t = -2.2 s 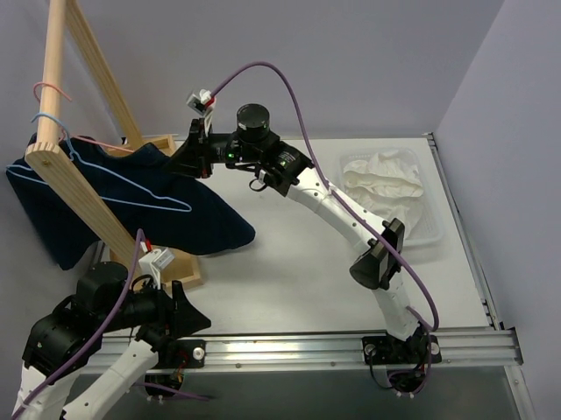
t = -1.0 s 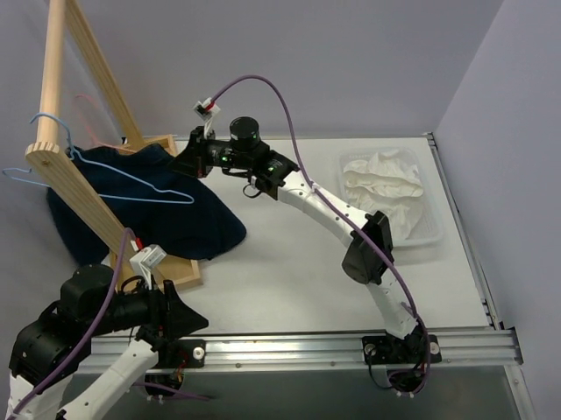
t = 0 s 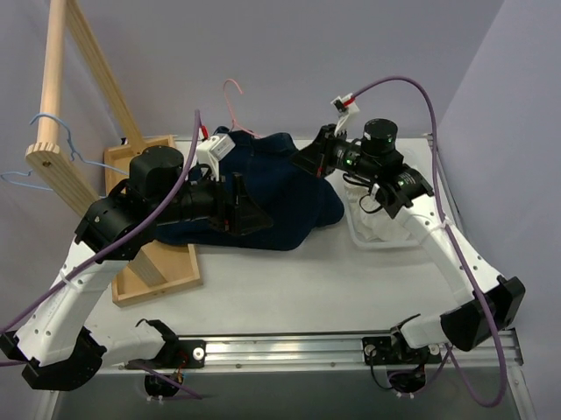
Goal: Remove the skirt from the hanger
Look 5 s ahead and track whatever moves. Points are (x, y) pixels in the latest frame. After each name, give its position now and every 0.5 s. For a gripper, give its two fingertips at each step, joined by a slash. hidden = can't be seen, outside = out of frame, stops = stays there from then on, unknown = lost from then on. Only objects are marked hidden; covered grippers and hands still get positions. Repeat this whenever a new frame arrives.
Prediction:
dark blue denim skirt: (251, 196) (267, 229) (275, 243) (277, 246) (278, 246) (278, 245) (280, 243) (277, 242) (269, 233) (265, 227) (264, 233)
pink wire hanger: (245, 141) (261, 170) (272, 184) (278, 186) (280, 186) (280, 186) (280, 183) (275, 183) (268, 178) (268, 179) (266, 186)
robot's left gripper: (252, 211)/(273, 219) (257, 183)/(285, 190) (240, 154)/(275, 162) (248, 159)/(278, 166) (251, 157)/(277, 162) (258, 152)/(277, 154) (266, 154)/(280, 155) (275, 158)/(276, 158) (271, 154)/(272, 154) (270, 165)/(271, 165) (264, 169)/(265, 170)
robot's right gripper: (289, 156)/(289, 156) (312, 188)/(312, 188) (325, 207)/(325, 207) (330, 209)/(330, 209) (333, 211)/(333, 211) (333, 210)/(333, 210) (335, 208)/(335, 208) (334, 206)/(334, 206) (336, 203)/(357, 193) (328, 189)/(354, 191) (329, 182)/(352, 191)

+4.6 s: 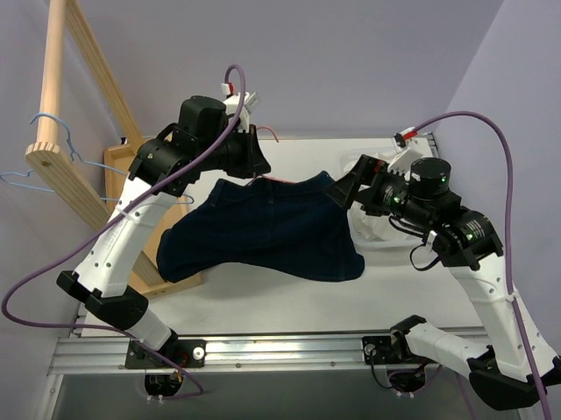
dark blue denim skirt: (265, 230) (264, 233) (262, 236) (261, 236) (261, 236) (261, 238) (261, 240) (260, 243) (259, 254) (261, 271) (271, 290)
pink wire hanger: (267, 182) (265, 187) (264, 190) (265, 190) (266, 191) (266, 192) (266, 194) (263, 197) (255, 205) (258, 201) (286, 161)
robot's left gripper: (269, 167)/(270, 168) (264, 171)/(266, 171) (264, 176)/(266, 176) (266, 175)/(268, 175) (268, 176)/(269, 176) (267, 178)/(268, 179) (270, 180)/(271, 181) (265, 179)/(266, 180) (254, 187)/(255, 187) (246, 175)/(248, 176) (288, 129)/(290, 129)
robot's right gripper: (325, 187)/(351, 192) (329, 180)/(350, 188) (320, 173)/(342, 183) (299, 189)/(323, 196) (310, 184)/(328, 191) (309, 185)/(329, 194) (312, 187)/(326, 193) (325, 196)/(325, 196) (353, 210)/(353, 210) (342, 223)/(342, 223) (326, 237)/(327, 237)

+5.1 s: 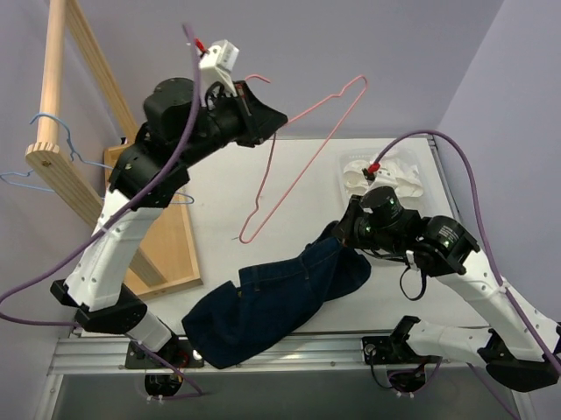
dark blue denim skirt: (273, 295) (325, 229) (374, 159) (395, 142) (423, 133) (431, 131) (412, 152) (395, 181) (390, 191) stops
pink wire hanger: (294, 150) (251, 186) (241, 225) (243, 234) (244, 236) (244, 237) (246, 236) (247, 235) (247, 236) (251, 237) (255, 240)
robot's left gripper: (285, 116)/(286, 116) (229, 165)/(231, 165) (241, 186)/(242, 186) (248, 199)/(250, 200) (247, 201)/(249, 202) (249, 202)/(250, 202) (249, 201)/(251, 201) (250, 200)/(252, 200) (251, 201)/(252, 201) (254, 203)/(256, 203) (270, 208)/(271, 209)
robot's right gripper: (334, 228)/(334, 228) (381, 136)/(381, 136) (419, 64)/(419, 64) (465, 4)/(465, 4) outside outside (445, 65)/(445, 65) (421, 151)/(421, 151) (393, 193)/(403, 199) (399, 148)/(430, 164) (353, 175)/(370, 178)

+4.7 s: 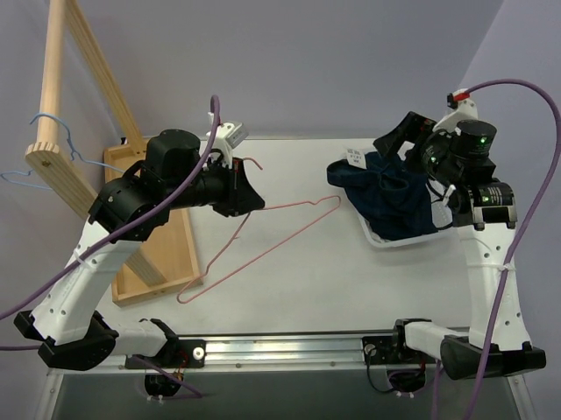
pink wire hanger: (255, 235) (255, 245) (249, 243) (252, 236) (263, 230) (271, 226) (282, 223) (270, 188) (231, 137) (168, 157) (129, 167)
robot's left gripper: (264, 202)/(265, 203) (268, 217)/(269, 218) (256, 213)/(256, 214) (253, 207)/(254, 208) (246, 197)/(263, 202) (236, 186)/(258, 190) (223, 192)/(249, 193) (221, 221)/(246, 230) (216, 261)/(243, 271) (211, 278)/(238, 287) (205, 287)/(232, 295)
robot's right gripper: (377, 141)/(404, 149) (349, 194)/(359, 193) (342, 226)/(345, 220) (342, 224)/(342, 223) (343, 216)/(343, 216) (345, 216)/(345, 216) (348, 204)/(348, 204) (335, 165)/(335, 165) (283, 113)/(283, 113) (213, 125)/(213, 125) (172, 133)/(172, 133)

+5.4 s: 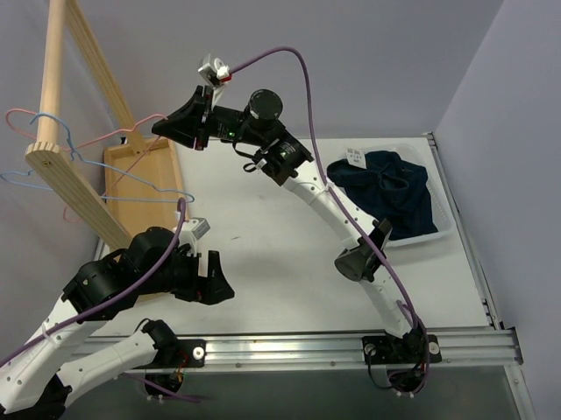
pink wire hanger: (94, 157) (72, 145) (84, 142) (90, 129) (109, 138) (121, 142) (105, 149) (103, 153) (99, 146) (102, 150) (97, 145)
robot's left gripper: (207, 287)/(234, 293) (210, 287)/(236, 292) (210, 286)/(237, 291) (212, 285)/(239, 290) (211, 286)/(238, 290) (212, 286)/(238, 290) (214, 286)/(240, 289) (220, 285)/(246, 288) (238, 284)/(263, 286) (260, 277)/(283, 277) (273, 273)/(296, 272)
robot's right gripper: (152, 125)/(152, 125) (143, 119)/(143, 119) (153, 114)/(153, 114) (166, 101)/(166, 101) (184, 109)/(184, 109) (203, 124)/(203, 124) (209, 138)/(212, 135) (224, 160)/(237, 154) (303, 217)/(335, 216) (355, 239)/(389, 247) (369, 250)/(399, 264)

